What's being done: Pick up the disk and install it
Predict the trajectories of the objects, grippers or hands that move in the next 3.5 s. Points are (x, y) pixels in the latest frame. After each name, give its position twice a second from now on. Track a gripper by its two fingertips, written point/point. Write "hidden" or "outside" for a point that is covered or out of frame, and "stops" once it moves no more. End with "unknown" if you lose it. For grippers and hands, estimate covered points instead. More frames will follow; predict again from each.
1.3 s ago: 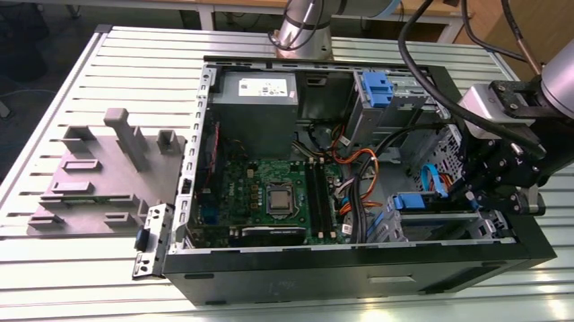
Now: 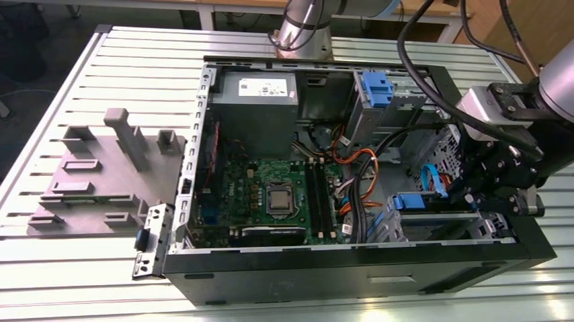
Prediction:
black two-finger gripper: (448, 194)/(453, 199) (450, 191)/(456, 196) (453, 188)/(459, 193) (456, 184)/(462, 191) stops

